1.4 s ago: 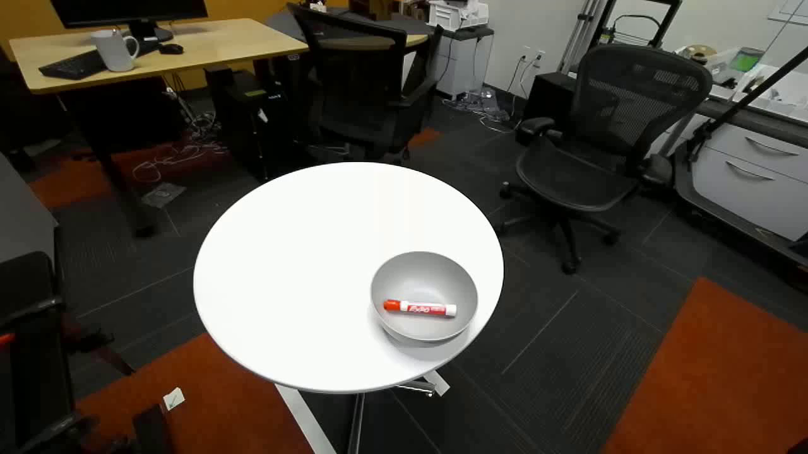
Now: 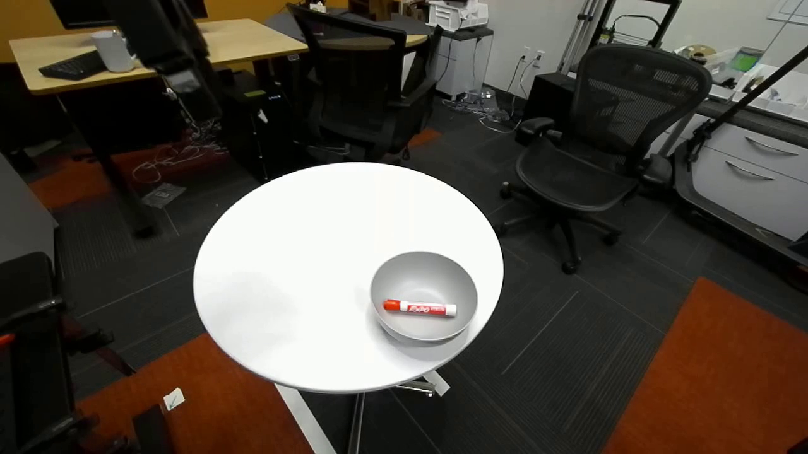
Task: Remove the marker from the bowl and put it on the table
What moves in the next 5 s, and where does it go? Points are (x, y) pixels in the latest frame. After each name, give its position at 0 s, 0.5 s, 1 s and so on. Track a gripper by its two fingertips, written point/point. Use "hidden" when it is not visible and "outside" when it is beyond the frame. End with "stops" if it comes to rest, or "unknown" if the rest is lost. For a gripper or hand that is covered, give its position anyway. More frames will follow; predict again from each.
gripper: (217, 116)/(222, 98) (350, 194)/(346, 159) (392, 244)/(389, 202) (395, 247)/(393, 206) (406, 266)/(405, 222) (433, 293)/(431, 248) (438, 312)/(436, 268) (433, 323)/(432, 280) (433, 330)/(431, 288) (433, 328)/(432, 307) (437, 319)/(437, 310)

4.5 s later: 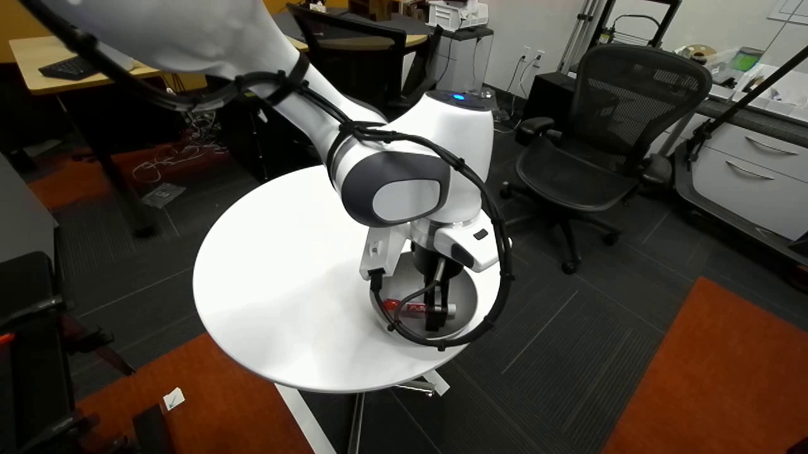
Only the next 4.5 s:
red and white marker: (419, 308) (422, 308) (423, 268) (389, 232) (332, 206) (290, 192) (285, 198) (291, 205) stops
gripper: (433, 329)/(432, 306) (437, 321)/(436, 311) (449, 281)/(448, 272) (410, 238)/(410, 229) (347, 213)/(346, 207) (306, 196)/(304, 192) (301, 201)/(298, 197) (310, 205)/(306, 200) (324, 200)/(312, 184) (325, 178)/(307, 159)

